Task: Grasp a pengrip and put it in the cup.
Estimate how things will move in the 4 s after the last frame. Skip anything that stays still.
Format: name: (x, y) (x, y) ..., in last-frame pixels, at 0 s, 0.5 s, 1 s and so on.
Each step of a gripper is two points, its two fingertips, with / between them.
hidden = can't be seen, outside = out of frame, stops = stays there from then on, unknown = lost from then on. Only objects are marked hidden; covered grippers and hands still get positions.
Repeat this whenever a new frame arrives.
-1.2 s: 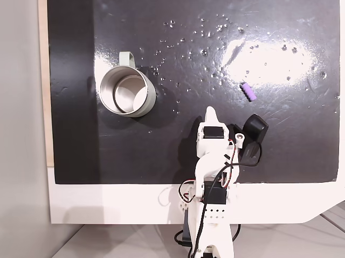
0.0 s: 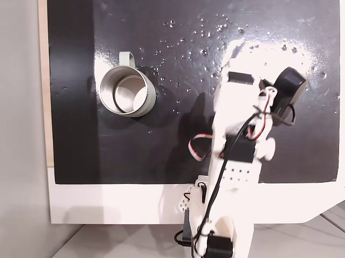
gripper: (231, 66)/(231, 66) (241, 68)/(241, 68) (246, 97)/(253, 85) (250, 100)/(261, 83) (246, 100)/(255, 85) (247, 103)/(247, 103) (210, 114)/(210, 113) (156, 134)/(155, 133) (128, 103)/(128, 103)

